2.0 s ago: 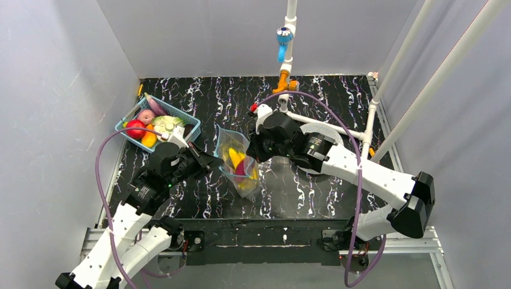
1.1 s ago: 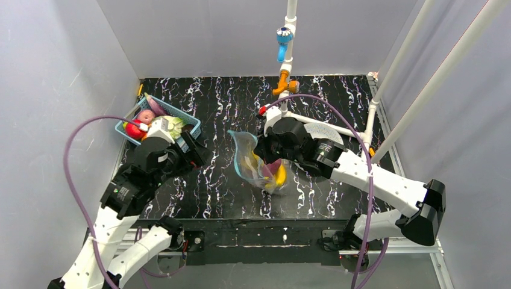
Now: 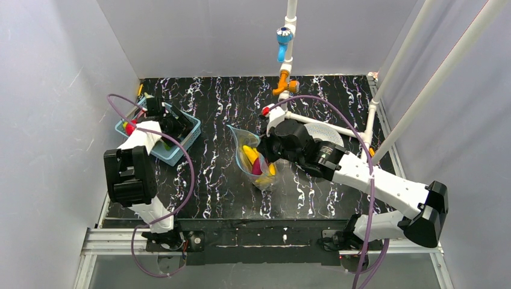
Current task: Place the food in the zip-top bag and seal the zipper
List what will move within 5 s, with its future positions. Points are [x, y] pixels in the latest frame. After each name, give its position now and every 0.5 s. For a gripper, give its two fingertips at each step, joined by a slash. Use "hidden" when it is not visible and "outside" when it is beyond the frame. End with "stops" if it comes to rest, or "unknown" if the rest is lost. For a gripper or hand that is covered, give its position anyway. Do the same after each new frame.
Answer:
clear zip-top bag: [255, 159] [254, 159] [255, 160] [252, 164] [253, 166] [253, 167] [252, 167] [252, 167] stops
dark round fruit: [186, 129] [185, 129] [184, 130] [186, 128] [227, 148] [247, 163] [250, 173] [251, 174] [250, 174] [250, 175] [250, 178]
yellow bananas: [257, 162] [257, 163] [257, 163] [255, 167] [256, 170] stops
magenta sweet potato: [258, 166] [256, 167] [257, 168] [254, 171] [253, 173] [252, 171] [250, 166] [249, 160] [249, 160] [249, 160] [247, 163]
robot's left gripper: [180, 140]/[192, 126] [185, 137]/[192, 127] [179, 137]/[186, 130] [174, 129]/[182, 123] [218, 158]/[224, 155] [239, 162]/[245, 160] [232, 166]/[248, 164] [217, 164]/[234, 162] [166, 158]/[194, 153] [158, 162]/[185, 154] [132, 143]/[153, 128]
robot's right gripper: [257, 148]/[257, 148] [255, 147]/[255, 147] [256, 149]/[256, 149] [254, 153]/[254, 153] [253, 156]/[253, 156] stops

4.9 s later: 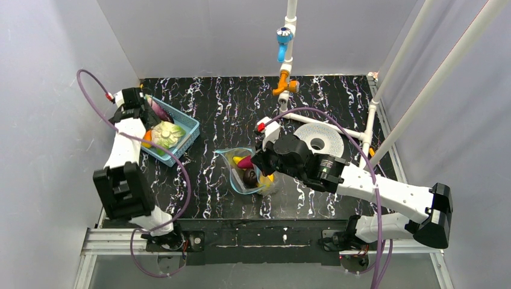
red apple: hidden hidden [137, 130] [144, 128] [174, 124] [212, 146] [237, 168] [236, 167] [253, 178] stops
robot's left gripper: [129, 139]/[150, 125] [127, 133]/[146, 123] [125, 133]/[140, 124] [132, 132]/[146, 124] [161, 132]/[177, 124] [203, 151]/[212, 145] [230, 172]/[238, 172] [225, 170]/[239, 170] [217, 167]/[233, 167] [166, 168]/[188, 159] [164, 171]/[189, 160]

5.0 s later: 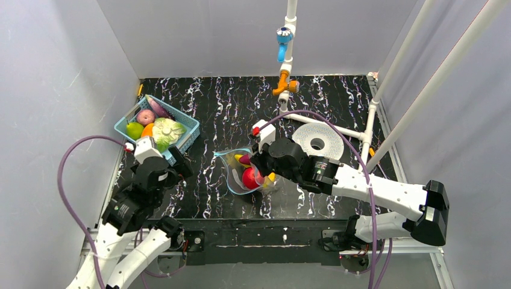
green pear: [134, 129] [134, 129] hidden [134, 129] hidden hidden hidden [134, 129] hidden hidden [188, 138]
robot's left gripper: [164, 171]/[189, 160] [158, 157]/[183, 145] [146, 148]/[161, 129] [137, 133]/[146, 117] [128, 123]/[144, 110] [125, 128]/[142, 116] [121, 123]/[137, 112] [126, 134]/[140, 124] [129, 132]/[142, 124] [129, 118]/[144, 107] [193, 146]/[201, 141]
robot's right gripper: [250, 158]/[250, 158] [251, 158]/[251, 158] [251, 158]/[251, 158] [251, 159]/[251, 159] [252, 159]/[252, 159] [253, 158]/[253, 158] [248, 160]/[248, 160] [239, 173]/[239, 173] [237, 173]/[237, 173] [240, 171]/[240, 171] [241, 162]/[241, 162]

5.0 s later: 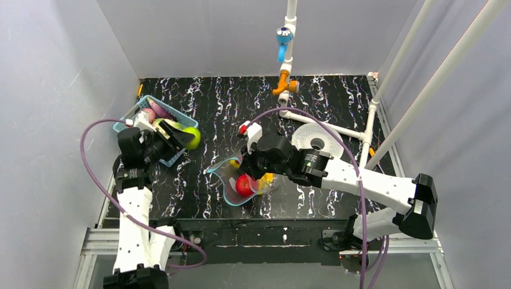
green pear: [187, 137] [205, 157] [217, 160] [223, 164] [226, 165] stops
pinkish red onion: [146, 117] [146, 117] [146, 117] [146, 117] [146, 117] hidden hidden hidden hidden hidden [155, 111]
purple eggplant: [159, 110] [159, 110] [159, 110] [159, 110] [159, 110] [159, 110] [159, 110] [159, 110] [161, 111] [163, 111] [169, 108]
yellow bananas: [253, 174] [222, 181] [246, 172] stops
magenta sweet potato: hidden [231, 172] [241, 164] stops
robot's left gripper: [183, 143]/[193, 135] [202, 160]/[209, 161] [215, 168]/[225, 167] [214, 165]/[229, 164] [210, 160]/[228, 159] [151, 151]/[181, 146] [126, 137]/[155, 132] [131, 135]/[154, 137] [130, 136]/[151, 137] [128, 138]/[150, 134] [140, 141]/[159, 135]
robot's right gripper: [240, 167]/[240, 167] [241, 152]/[241, 152] [234, 156]/[234, 156] [235, 155]/[235, 155] [235, 155]/[235, 155] [237, 156]/[237, 156] stops

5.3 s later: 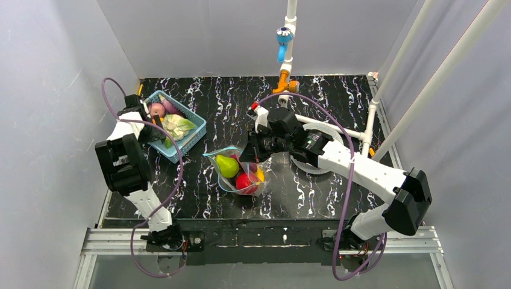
clear zip-top bag: [238, 171] [238, 173] [238, 175] [238, 178] [238, 184] [238, 183] [238, 182] [238, 180] [240, 177] [241, 175] [242, 171]
light blue plastic basket: [166, 126] [166, 132] [165, 136] [165, 136] [164, 136] [161, 138] stops
green pear: [228, 165] [227, 168] [227, 170] [226, 174] [225, 181] [226, 181] [226, 180] [227, 179] hidden hidden hidden
orange mango: [155, 127] [152, 131] [151, 135] [152, 135] [152, 136] [149, 138] [154, 127] [199, 131] [224, 151] [244, 169] [239, 169]
pinkish red onion: [157, 110] [157, 116] [157, 121] [157, 121] [156, 121] [152, 123] hidden hidden hidden [148, 125] [148, 125]
white and green cauliflower: [178, 128] [178, 134] [178, 138] [177, 139] [177, 140] [174, 141] [172, 141] hidden hidden [172, 141] [172, 141]
purple eggplant: [170, 107] [172, 114] [173, 118] [173, 118] [172, 119] [167, 120] [165, 121] hidden hidden [165, 121] [165, 121]
magenta sweet potato: [245, 164] [242, 165] [240, 166] [238, 168] [236, 171] [235, 170] [235, 170] [235, 169] hidden hidden [244, 164]
robot's left gripper: [144, 148]/[162, 142] [156, 170]/[171, 155] [146, 141]/[164, 126] [153, 135]/[159, 117] [151, 143]/[153, 126] [152, 147]/[153, 137] [145, 126]/[149, 114] [214, 145]/[220, 141] [237, 175]/[243, 174] [241, 181]/[251, 179] [230, 177]/[247, 174]

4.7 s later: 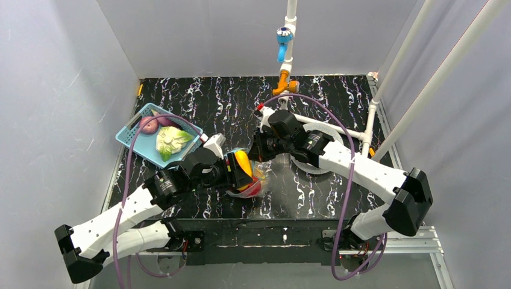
clear zip-top bag: [241, 174] [242, 172] [240, 177] [240, 178] [240, 179] [242, 185] [242, 186] [243, 179] [244, 177] stops
orange mango: [243, 169] [238, 172] [235, 182] [235, 183] [236, 184] [239, 191] [240, 192] [241, 186] [242, 184] [242, 184] [239, 181]
pinkish red onion: [148, 125] [148, 125] [148, 125] [148, 125] [148, 125] [148, 125] [144, 121] [182, 128] [211, 156] [236, 169] [240, 168]
robot's left gripper: [241, 181]/[251, 179] [230, 177]/[247, 174] [207, 163]/[230, 161] [163, 154]/[192, 149] [139, 140]/[157, 122] [140, 133]/[149, 114] [144, 135]/[149, 120] [143, 118]/[149, 104] [196, 136]/[203, 130] [220, 167]/[227, 166] [240, 170]/[252, 171]
robot's right gripper: [248, 156]/[248, 156] [243, 158]/[243, 158] [240, 162]/[240, 162] [240, 162]/[240, 162] [242, 162]/[242, 162] [241, 168]/[241, 168] [242, 167]/[242, 167] [242, 165]/[242, 165] [244, 156]/[244, 156] stops

